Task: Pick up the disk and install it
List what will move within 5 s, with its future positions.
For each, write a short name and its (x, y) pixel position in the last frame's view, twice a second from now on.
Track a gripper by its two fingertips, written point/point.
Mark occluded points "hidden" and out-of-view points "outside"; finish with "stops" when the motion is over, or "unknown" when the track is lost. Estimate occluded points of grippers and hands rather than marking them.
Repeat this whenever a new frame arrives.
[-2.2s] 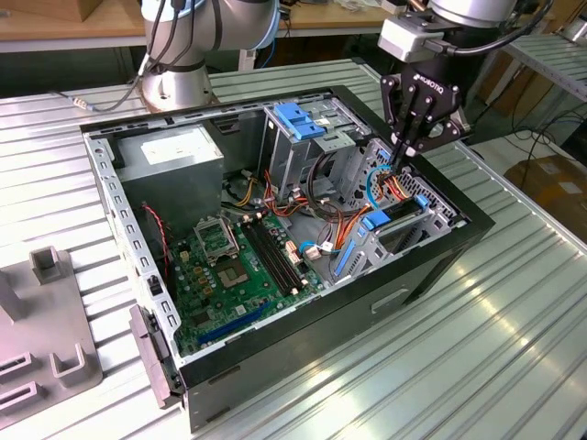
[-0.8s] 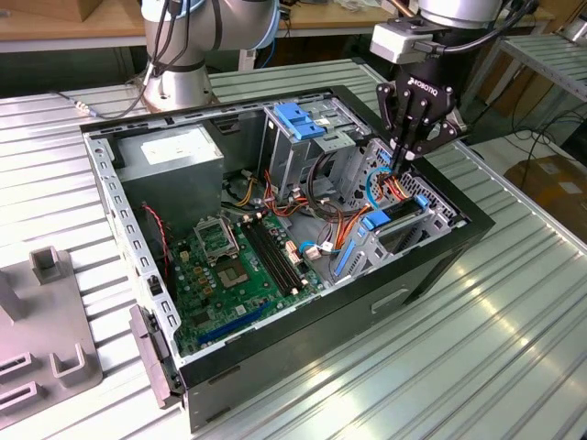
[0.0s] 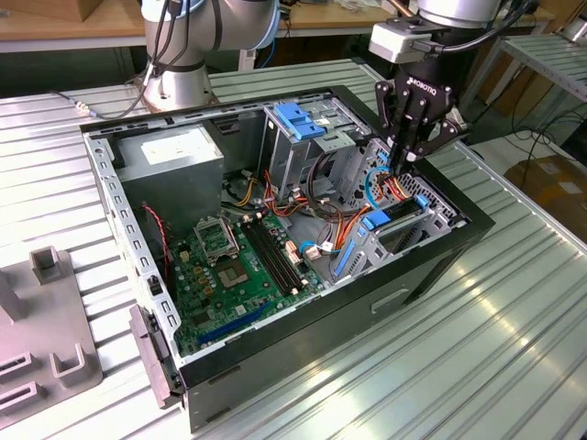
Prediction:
gripper: (397, 164)/(405, 171) (397, 163)/(405, 170) (398, 161)/(406, 167) (398, 160)/(406, 166) (396, 159)/(405, 165) (394, 161)/(402, 167) (392, 163)/(400, 169) (399, 171)/(402, 173) (398, 172)/(401, 175) (395, 173)/(398, 176) (398, 182)/(401, 185)

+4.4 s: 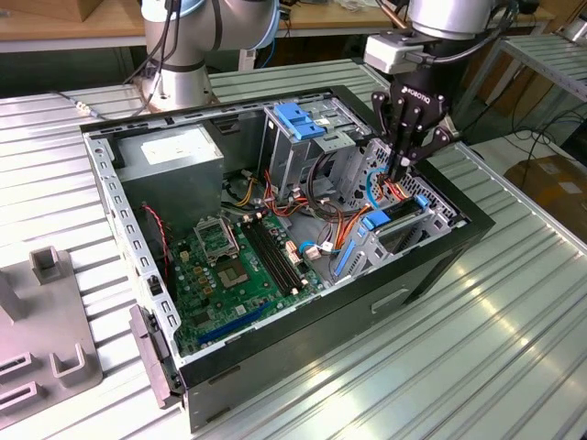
gripper: (395, 172)/(399, 175) (397, 180)/(401, 183) (399, 186)/(402, 189) (399, 186)/(402, 189) (399, 187)/(402, 189) (395, 184)/(398, 187) (395, 187)/(398, 190) stops

